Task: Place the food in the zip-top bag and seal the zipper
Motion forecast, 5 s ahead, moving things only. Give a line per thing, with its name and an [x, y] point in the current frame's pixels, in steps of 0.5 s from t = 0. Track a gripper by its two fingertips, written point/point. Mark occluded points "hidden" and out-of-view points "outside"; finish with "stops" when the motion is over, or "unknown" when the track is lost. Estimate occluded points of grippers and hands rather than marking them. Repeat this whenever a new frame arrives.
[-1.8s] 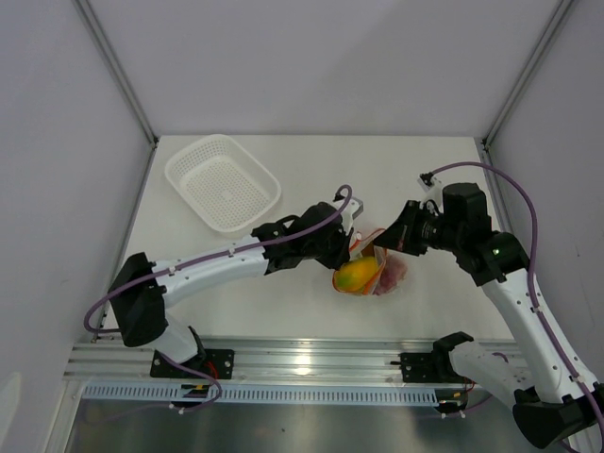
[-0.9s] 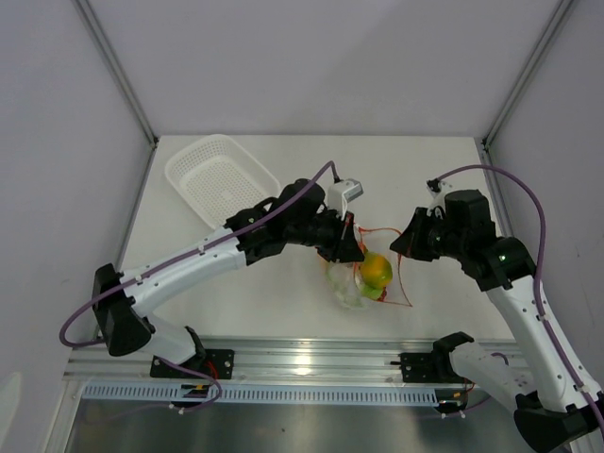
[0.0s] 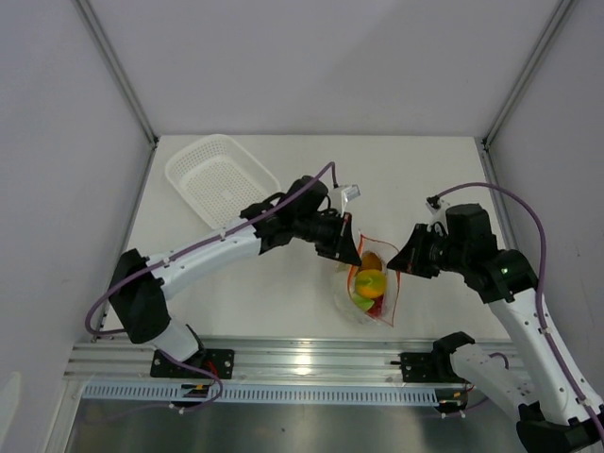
clear zip-top bag with orange zipper, filled with toy food: [367, 281] [371, 278] [380, 293] [384, 303] [376, 300] [374, 296] [375, 294] [375, 306] [375, 316] [376, 313] [375, 311]
robot's left gripper: [361, 263]/[361, 263] [363, 258]/[363, 258] [361, 258]/[361, 259] [323, 276]/[342, 287] [328, 293]/[343, 301] [341, 311]/[343, 312] [363, 278]/[363, 278] [362, 293]/[362, 293] [355, 300]/[355, 300] [356, 298]/[356, 298] [359, 291]/[359, 291]
robot's right gripper: [388, 264]/[388, 264] [391, 269]/[391, 269] [399, 270]/[399, 270] [393, 277]/[393, 277] [391, 275]/[391, 275] [390, 276]/[390, 276] [383, 278]/[383, 278] [355, 274]/[364, 277] [368, 261]/[384, 262] [385, 257]/[402, 260] [387, 259]/[400, 263]

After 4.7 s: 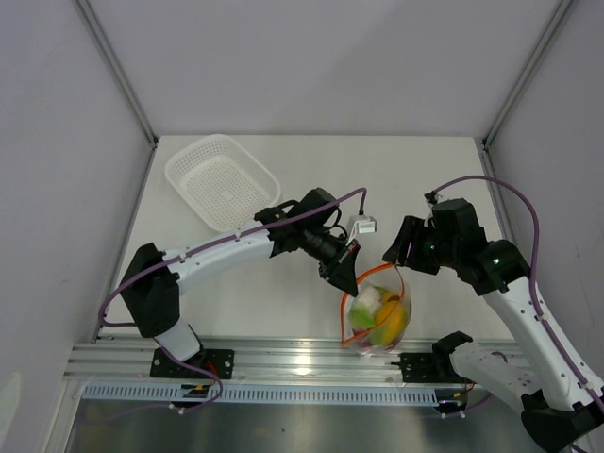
clear zip-top bag with orange zipper, filled with toy food: [377, 311] [373, 310] [370, 309] [370, 308] [373, 307] [377, 307] [378, 309] [378, 315] [361, 317] [342, 320] [340, 317]
robot's left gripper: [357, 294]/[357, 294] [362, 288]/[362, 288] [361, 281]/[367, 293] [381, 262]/[389, 289] [387, 254]/[402, 286] [389, 261]/[403, 293] [393, 287]/[396, 295] [381, 299]/[381, 299] [365, 303]/[365, 303] [358, 295]/[358, 295] [357, 289]/[357, 289]
robot's right gripper: [385, 257]/[403, 261] [391, 260]/[395, 262] [394, 260]/[395, 261] [399, 255]/[401, 256] [401, 254]/[402, 255] [402, 254]/[403, 255] [403, 255]/[404, 255] [397, 251]/[420, 259] [377, 263]/[392, 262] [371, 272]/[382, 264] [373, 288]/[382, 278]

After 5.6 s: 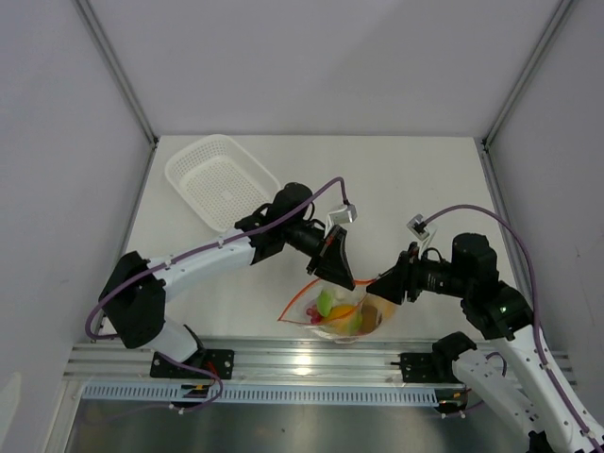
clear zip-top bag with orange zipper, filled with toy food: [341, 310] [342, 310] [343, 310] [343, 310] [343, 312] [343, 313] [343, 313] [343, 313] [342, 316] [339, 324] [339, 327]
robot's left gripper: [355, 287]/[355, 287] [353, 289]/[353, 289] [358, 288]/[358, 288] [359, 284]/[359, 284] [357, 289]/[357, 289] [354, 286]/[356, 296] [352, 278]/[358, 308] [353, 285]/[358, 297] [356, 294]/[356, 294] [348, 306]/[348, 306] [348, 314]/[348, 314]
robot's right gripper: [367, 287]/[373, 280] [363, 273]/[367, 270] [363, 266]/[364, 266] [365, 273]/[370, 275] [363, 270]/[368, 273] [361, 274]/[361, 274] [362, 270]/[363, 270] [359, 268]/[360, 269] [362, 262]/[371, 268] [370, 271]/[383, 268] [352, 295]/[358, 288]

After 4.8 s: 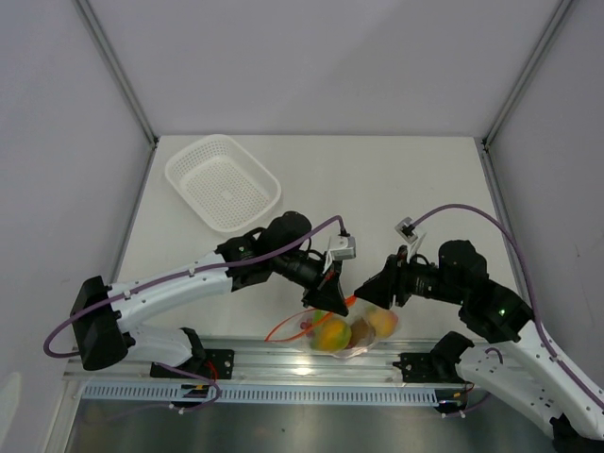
clear zip-top bag with orange zipper, filled with toy food: [339, 327] [339, 327] [339, 327] [340, 320] [335, 312] [336, 316] [338, 321] stops
robot's left gripper: [348, 313]/[348, 313] [348, 313]/[348, 313] [345, 311]/[345, 311] [341, 291]/[342, 312] [347, 290]/[347, 296] [352, 299]/[352, 299] [349, 308]/[349, 308] [348, 306]/[348, 306] [346, 299]/[347, 311] [358, 271]/[360, 294] [359, 276]/[361, 290]
robot's right gripper: [355, 291]/[363, 284] [354, 301]/[359, 292] [349, 304]/[349, 304] [350, 284]/[350, 284] [354, 276]/[354, 276] [360, 281]/[362, 281] [358, 297]/[361, 295] [357, 298]/[361, 296] [358, 297]/[358, 297] [355, 300]/[355, 300] [354, 299]/[354, 299]

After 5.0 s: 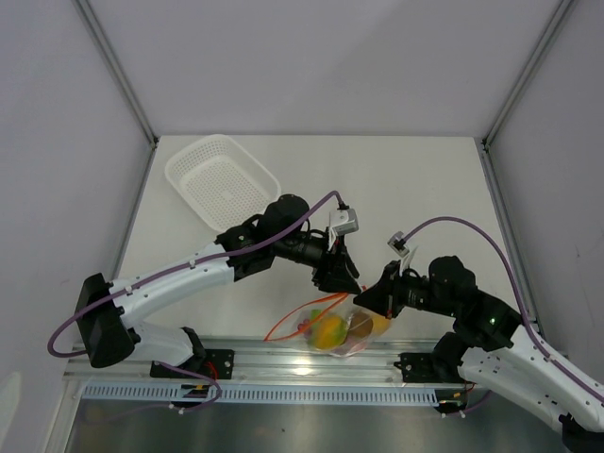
clear zip-top bag with orange zipper, filled with toy food: [336, 325] [336, 325] [338, 322] [344, 321] [349, 321] [347, 324] [338, 327] [337, 330] [337, 329] [342, 321] [356, 302]
robot's left gripper: [359, 276]/[361, 290] [360, 280]/[361, 288] [360, 284]/[360, 284] [360, 284]/[360, 284] [348, 294]/[348, 294] [334, 304]/[334, 304] [331, 307]/[331, 307] [332, 308]/[332, 308] [333, 308]/[333, 308] [333, 300]/[333, 300] [319, 295]/[319, 295]
robot's right gripper: [353, 299]/[353, 299] [353, 298]/[353, 298] [352, 293]/[352, 293] [358, 285]/[358, 285] [364, 284]/[364, 284] [353, 284]/[359, 280] [341, 291]/[346, 282] [340, 304]/[344, 293] [341, 306]/[342, 301] [349, 288]/[349, 288] [381, 262]/[381, 262]

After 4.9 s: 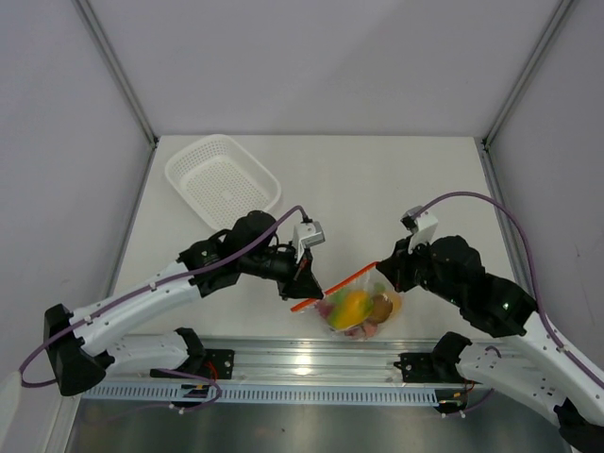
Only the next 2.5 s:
clear zip-top bag with orange zipper, filled with toy food: [355, 303] [362, 298] [369, 283] [400, 249] [413, 234] [415, 232]
robot's left gripper: [322, 295]/[322, 295] [303, 293]/[303, 293] [271, 257]/[297, 277] [268, 262]/[293, 282] [267, 267]/[290, 287] [268, 270]/[292, 288]
robot's right gripper: [378, 264]/[378, 264] [387, 259]/[387, 259] [392, 245]/[392, 245] [448, 218]/[448, 218] [467, 216]/[486, 230] [424, 201]/[457, 217]

